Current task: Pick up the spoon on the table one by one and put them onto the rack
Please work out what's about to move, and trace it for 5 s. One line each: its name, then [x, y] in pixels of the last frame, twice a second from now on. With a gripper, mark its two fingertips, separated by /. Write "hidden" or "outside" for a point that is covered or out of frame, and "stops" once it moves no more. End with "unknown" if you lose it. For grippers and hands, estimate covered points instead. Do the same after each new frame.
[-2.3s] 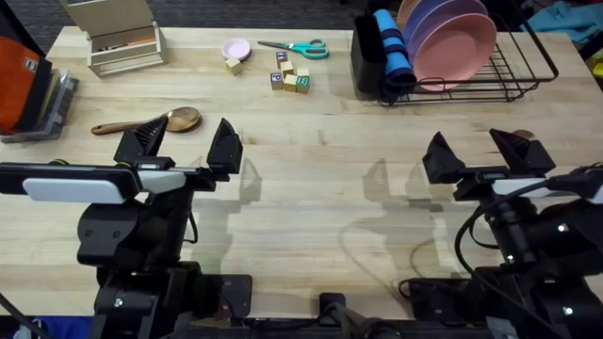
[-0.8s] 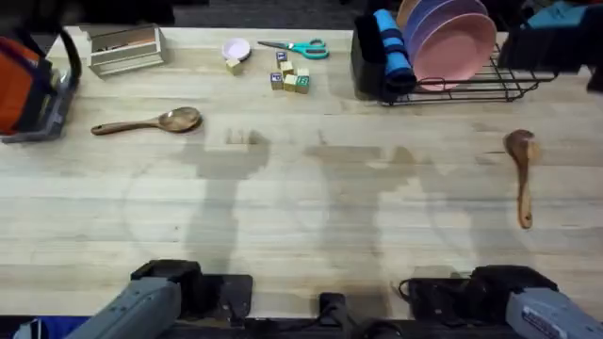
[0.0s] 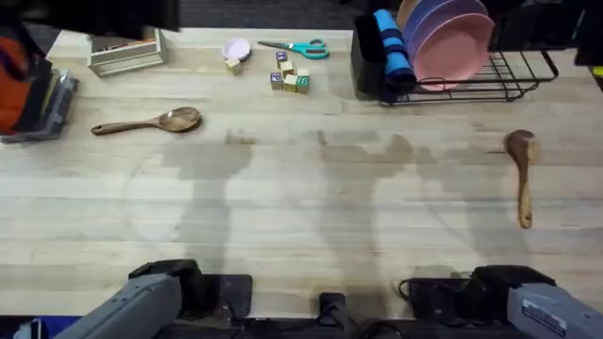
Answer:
wooden spoon: [151, 122] [151, 122] [151, 122] [151, 122] [151, 122] [151, 122] [151, 122] [152, 121] [153, 121] [176, 103] [214, 76]
robot's left gripper: outside/[154, 13] outside/[86, 46] [39, 64]/[102, 83] [99, 86]/[135, 111] [112, 98]/[141, 122] [120, 102]/[147, 124] [129, 111]/[154, 131] [137, 117]/[157, 133] [148, 124]/[149, 124] [161, 118]/[161, 118] [203, 75]/[203, 75]

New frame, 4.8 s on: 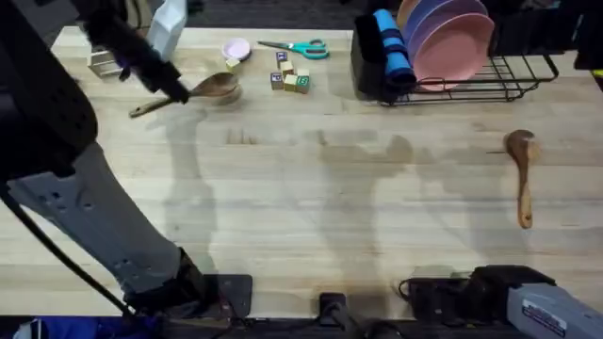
wooden spoon: [189, 93] [251, 50] [313, 8] [344, 4] [368, 6] [380, 15] [392, 24] [392, 29] [383, 32] stops
robot's left gripper: [186, 95]/[186, 95] [241, 61]/[241, 61] [315, 8]/[315, 8] outside outside outside [406, 25]/[406, 25] [390, 44]/[391, 44] [377, 34]/[403, 55] [356, 18]/[382, 38] outside/[349, 8]

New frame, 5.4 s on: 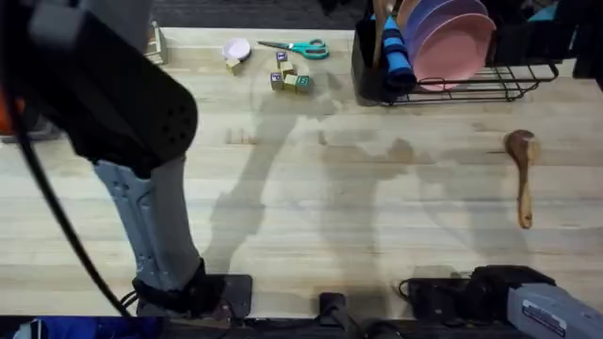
robot's left gripper: outside/[331, 3] outside/[264, 9] [186, 32]/[230, 59] [183, 38]/[228, 65] stops
robot's right gripper: [496, 48]/[566, 46] [496, 49]/[568, 44] [497, 48]/[570, 43] [554, 56]/outside outside [598, 122]/outside [579, 125]/outside [533, 152]/[591, 170] [525, 152]/[580, 170] [515, 156]/[567, 172] [518, 166]/[529, 170]

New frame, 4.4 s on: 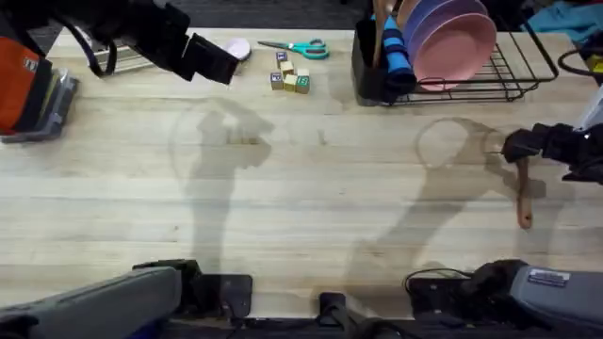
wooden spoon: [522, 174] [522, 174] [565, 136] [530, 70] [428, 8] [403, 17] [378, 26] [373, 30] stops
robot's right gripper: [516, 157]/[568, 173] [504, 162]/[550, 179] [589, 131]/[589, 131] outside outside outside [373, 30]/[374, 30] [347, 36]/[388, 28] [346, 35]/[389, 26] [351, 45]/[398, 32] [393, 75]/[449, 58]

